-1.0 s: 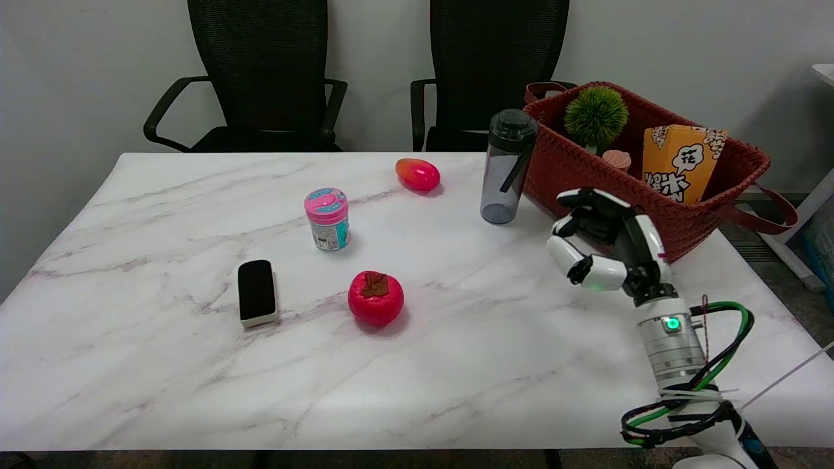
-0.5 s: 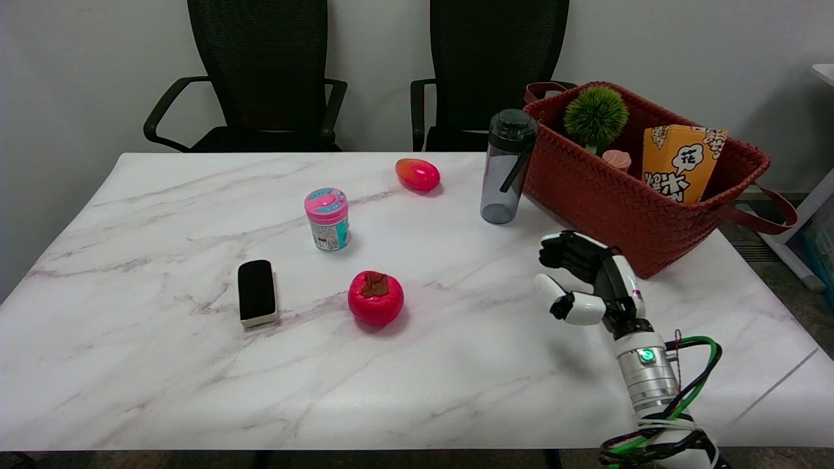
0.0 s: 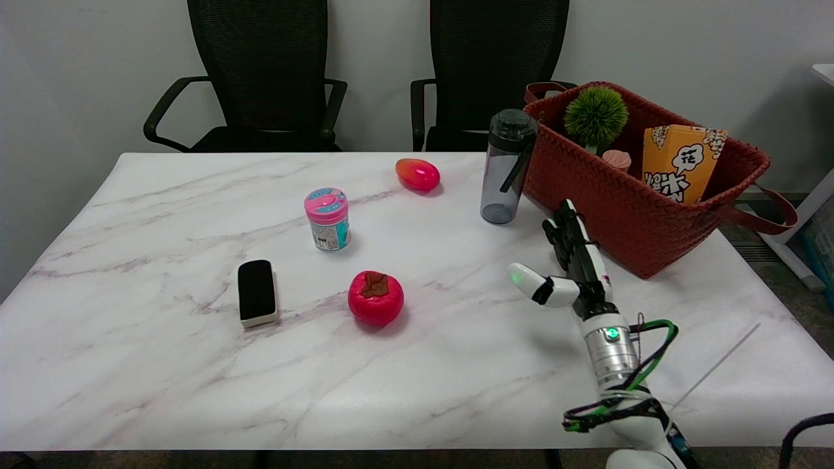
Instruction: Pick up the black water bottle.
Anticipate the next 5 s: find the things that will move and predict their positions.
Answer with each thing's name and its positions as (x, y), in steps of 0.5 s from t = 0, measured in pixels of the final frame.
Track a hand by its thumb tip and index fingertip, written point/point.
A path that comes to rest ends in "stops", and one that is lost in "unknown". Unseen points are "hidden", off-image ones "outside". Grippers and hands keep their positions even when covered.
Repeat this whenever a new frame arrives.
five-fingered robot hand: (512, 268)/(560, 208) (496, 237)/(547, 185) (493, 216)/(546, 167) (496, 207)/(549, 165) (506, 208)/(556, 171) (505, 202)/(551, 165) (500, 194)/(533, 159) (494, 190)/(525, 160) (495, 185)/(524, 158) (493, 180)/(520, 156) (485, 182)/(513, 158)

